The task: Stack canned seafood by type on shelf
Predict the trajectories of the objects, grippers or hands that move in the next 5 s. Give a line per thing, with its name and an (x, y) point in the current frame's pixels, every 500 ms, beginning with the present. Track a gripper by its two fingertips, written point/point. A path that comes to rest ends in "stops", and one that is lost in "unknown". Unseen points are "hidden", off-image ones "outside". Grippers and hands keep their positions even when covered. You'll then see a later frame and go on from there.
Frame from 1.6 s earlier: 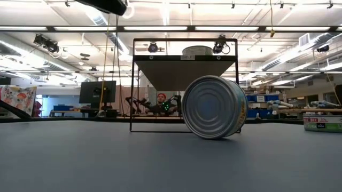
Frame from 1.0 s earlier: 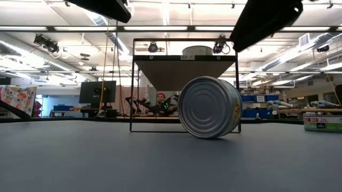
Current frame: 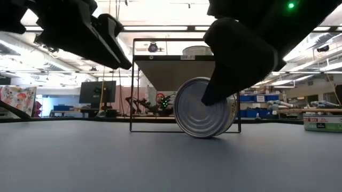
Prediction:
blue-labelled seafood can: (205, 108) (200, 79) (195, 51) (187, 23) (173, 5) (160, 1) (158, 1) (156, 0) (155, 0) hidden hidden
robot's left gripper: (128, 66)/(117, 66) (141, 57)/(133, 53) (158, 27)/(148, 14) outside outside outside (139, 15)/outside (152, 7)/outside outside outside outside
robot's right gripper: (207, 103)/(223, 94) (211, 93)/(216, 87) (204, 59)/(205, 52) (203, 18)/(198, 5) outside outside outside outside outside outside outside

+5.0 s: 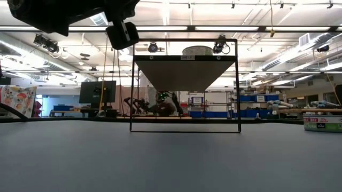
blue-labelled seafood can: hidden hidden hidden hidden hidden hidden hidden (149, 0) (157, 14) (157, 29) (156, 43)
black metal-framed shelf: (185, 85) (183, 80) (183, 78) (185, 82) (186, 85) stops
robot's left gripper: outside outside outside outside outside outside outside (145, 2)/outside (151, 20)/(150, 8) (153, 47)/(155, 38) (154, 60)/(157, 51)
robot's right gripper: outside outside outside outside outside outside outside outside outside (206, 36)/(206, 35) (209, 37)/(209, 37)

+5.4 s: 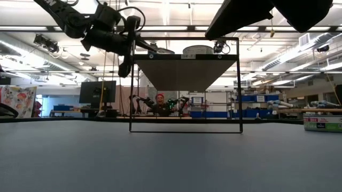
blue-labelled seafood can: (156, 55) (137, 66) (123, 81) (110, 97) (102, 110) (113, 111) (118, 111) (117, 105) (126, 75) (139, 47) (156, 44)
white and red labelled can: (162, 55) (171, 55) stops
robot's left gripper: (154, 60)/(157, 51) (155, 59)/(158, 47) (148, 39)/(145, 28) (110, 44)/(108, 39) (98, 77)/(97, 71) (102, 88)/(107, 88) (110, 96)/(119, 97) (109, 104)/(113, 107) (104, 88)/(106, 91) (132, 39)/(133, 44) (151, 39)/(152, 46)
robot's right gripper: (210, 38)/(210, 38) (210, 38)/(210, 38) (213, 41)/(213, 41) (215, 53)/(215, 52) (217, 55)/(217, 55) (218, 56)/(218, 56) (218, 57)/(218, 56) (219, 57)/(218, 56) (220, 57)/(219, 56) stops

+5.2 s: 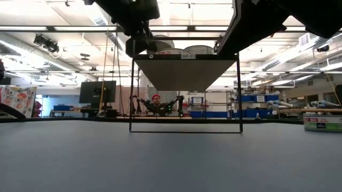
robot's left gripper: (155, 41)/(155, 48) (158, 50)/(158, 56) (160, 47)/(161, 55) (162, 50)/(163, 56) (170, 50)/(171, 56) (170, 45)/(171, 50) (166, 47)/(166, 47) (165, 57)/(165, 57) (161, 61)/(161, 61) (163, 35)/(163, 35) (142, 45)/(142, 44)
robot's right gripper: (222, 58)/(222, 57) (222, 58)/(222, 57) (223, 58)/(223, 58) (224, 60)/(224, 59) (224, 60)/(224, 59) (225, 60)/(225, 60) (224, 60)/(223, 60) (226, 63)/(226, 63) (229, 65)/(228, 64) (241, 30)/(240, 30) (252, 16)/(252, 16)

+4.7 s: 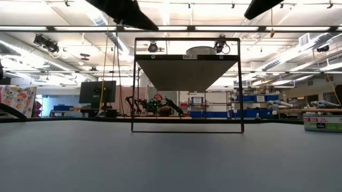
green Bumble Bee tuna can: (325, 123) (325, 123) (325, 123) (325, 123) (326, 122) (320, 124) (315, 125) (314, 126) (314, 123) (304, 117) (289, 121)
robot's left gripper: (158, 30)/(158, 30) (141, 51)/(141, 51) (146, 39)/(146, 39) (142, 17)/(142, 17) (139, 20)/(139, 20) (139, 20)/(139, 20) (139, 19)/(139, 19) (127, 2)/(127, 2) outside outside outside
robot's right gripper: (250, 18)/(250, 18) (249, 25)/(249, 25) (296, 76)/(296, 76) (323, 107)/(322, 102) (325, 122)/(323, 116) (328, 115)/(328, 115) (292, 83)/(292, 83) (330, 106)/(322, 110) (341, 111)/(337, 110) outside (316, 101)/(311, 100)

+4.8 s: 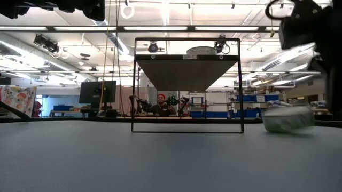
green Bumble Bee tuna can: (289, 119) (289, 123) (288, 124) (292, 120) (296, 135) (299, 148) (299, 150) (216, 136) (198, 133) (198, 133) (181, 132)
robot's left gripper: outside outside outside outside outside outside outside (93, 9)/(93, 9) (97, 52)/(97, 52) (136, 57)/(123, 59) (150, 101)/(136, 111)
robot's right gripper: (341, 111)/(338, 111) (308, 109)/(295, 102) (309, 125)/(302, 120) (308, 113)/(308, 112) (268, 44)/(268, 44) (279, 37)/(276, 41) (291, 91)/(290, 91) (208, 118)/(208, 118) (219, 69)/(217, 70) (256, 120)/(256, 120) (228, 121)/(228, 121)

